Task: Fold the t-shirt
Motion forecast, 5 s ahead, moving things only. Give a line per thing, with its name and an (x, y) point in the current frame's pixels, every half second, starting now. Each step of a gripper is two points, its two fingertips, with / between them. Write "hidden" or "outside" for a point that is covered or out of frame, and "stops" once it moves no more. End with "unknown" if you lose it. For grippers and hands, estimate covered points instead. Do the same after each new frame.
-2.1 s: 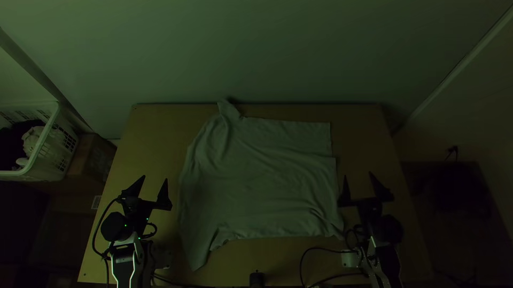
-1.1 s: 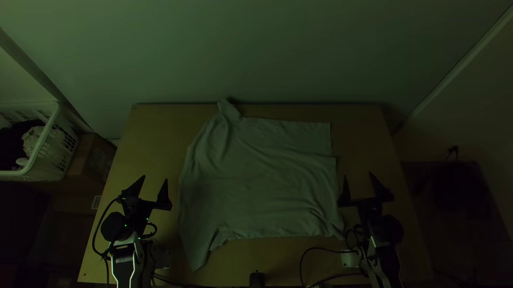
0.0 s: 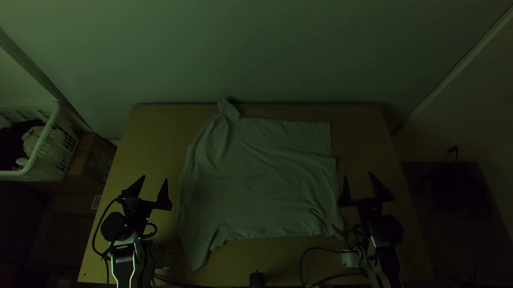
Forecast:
robot's left gripper: (146, 176)/(170, 180) (146, 176)/(170, 180) (148, 176)/(172, 180) (155, 176)/(178, 182) (155, 174)/(178, 182) (155, 138)/(179, 148) (173, 118)/(193, 127) (187, 107)/(205, 115) (194, 118)/(211, 125) stops
robot's right gripper: (343, 175)/(370, 171) (342, 175)/(369, 172) (338, 176)/(363, 172) (345, 174)/(370, 173) (345, 175)/(370, 173) (343, 152)/(370, 148) (332, 128)/(359, 123) (316, 119)/(339, 114) (312, 128)/(333, 124) stops

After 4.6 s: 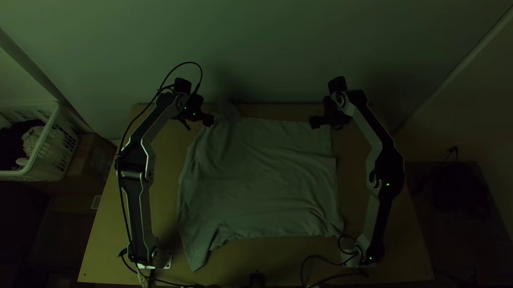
light grey t-shirt: (256, 181) (256, 181) (256, 181) (256, 181) (256, 181) (256, 180) (255, 179) (254, 180) (254, 188) (253, 193) (253, 195)
robot's left gripper: (198, 117)/(214, 124) (198, 116)/(214, 123) (200, 118)/(216, 124) (201, 118)/(216, 124) (201, 120)/(216, 127) (201, 120)/(216, 126) (193, 114)/(209, 116) (186, 113)/(203, 116) (182, 135)/(199, 140) (182, 155)/(198, 162) (181, 170)/(196, 178)
robot's right gripper: (312, 127)/(332, 124) (313, 126)/(331, 124) (315, 125)/(333, 124) (313, 124)/(331, 122) (311, 125)/(329, 122) (309, 124)/(326, 121) (311, 120)/(329, 117) (310, 122)/(330, 118) (316, 143)/(337, 138) (313, 168)/(333, 162) (318, 168)/(337, 163)

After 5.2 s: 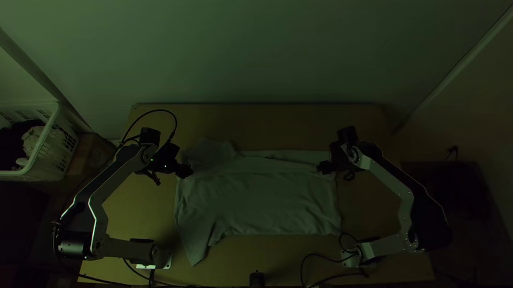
light grey t-shirt: (253, 195) (253, 195) (253, 195) (253, 195) (253, 195) (253, 195) (253, 195) (252, 193) (251, 182) (251, 176) (251, 171)
robot's left gripper: (179, 167)/(195, 174) (179, 180)/(192, 194) (175, 196)/(183, 216) (183, 208)/(185, 231) (183, 207)/(185, 230) (185, 208)/(188, 230) (187, 207)/(189, 230) (180, 203)/(185, 224) (181, 179)/(188, 200) (180, 154)/(189, 173) (184, 146)/(194, 162)
robot's right gripper: (318, 169)/(338, 165) (320, 197)/(339, 188) (319, 219)/(334, 204) (318, 226)/(332, 210) (320, 233)/(333, 216) (320, 233)/(333, 217) (318, 231)/(331, 215) (317, 226)/(331, 210) (315, 204)/(331, 190) (318, 183)/(335, 172) (316, 167)/(332, 159)

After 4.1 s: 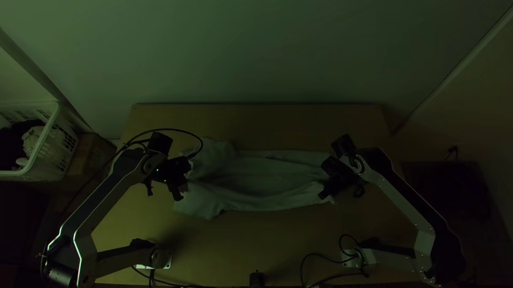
light grey t-shirt: (251, 180) (251, 175) (251, 170) (251, 166) stops
robot's left gripper: (181, 172)/(189, 193) (180, 152)/(190, 170) (185, 145)/(194, 161) (186, 138)/(197, 153) (173, 135)/(190, 148) (168, 142)/(186, 152) (167, 155)/(184, 158) (172, 161)/(187, 162) (177, 164)/(191, 163) (187, 162)/(200, 162) (193, 156)/(208, 157)
robot's right gripper: (316, 198)/(332, 185) (319, 180)/(335, 170) (315, 166)/(331, 157) (314, 162)/(331, 155) (321, 159)/(338, 155) (320, 162)/(337, 160) (321, 160)/(338, 158) (319, 159)/(336, 156) stops

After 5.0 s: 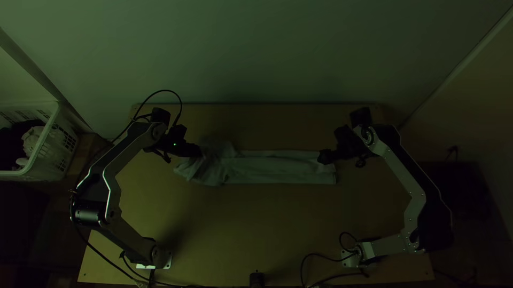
light grey t-shirt: (253, 165) (265, 165) (277, 165) (288, 165) (296, 167) stops
robot's left gripper: (193, 156)/(208, 157) (221, 148)/(238, 152) (256, 150)/(272, 157) (288, 158)/(303, 168) (307, 150)/(320, 162) (313, 161)/(326, 173) (307, 153)/(321, 163) (298, 144)/(313, 158) (253, 151)/(268, 167) (207, 151)/(226, 165) (174, 159)/(195, 170)
robot's right gripper: (316, 160)/(334, 156) (318, 162)/(337, 156) (325, 172)/(344, 167) (333, 177)/(353, 174) (334, 182)/(354, 179) (337, 182)/(358, 180) (337, 182)/(358, 180) (333, 183)/(353, 180) (326, 187)/(346, 182) (310, 184)/(328, 174) (285, 183)/(300, 171)

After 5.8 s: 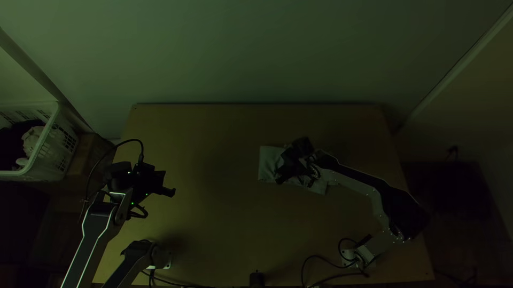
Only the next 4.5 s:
light grey t-shirt: (299, 167) (308, 163) (336, 154) (353, 148) (357, 148) stops
robot's left gripper: (153, 167)/(176, 176) (162, 173)/(162, 173) (160, 176)/(160, 176) (158, 176)/(158, 176) (141, 176)/(166, 183) (137, 179)/(163, 185) (130, 176)/(159, 180) (134, 175)/(161, 177) (129, 175)/(156, 175) (128, 175)/(156, 175)
robot's right gripper: (269, 176)/(283, 164) (278, 167)/(293, 157) (314, 145)/(331, 140) (342, 130)/(359, 128) (345, 132)/(364, 130) (363, 132)/(389, 131) (369, 162)/(398, 164) (373, 172)/(402, 177) (370, 173)/(398, 178) (370, 173)/(398, 178)

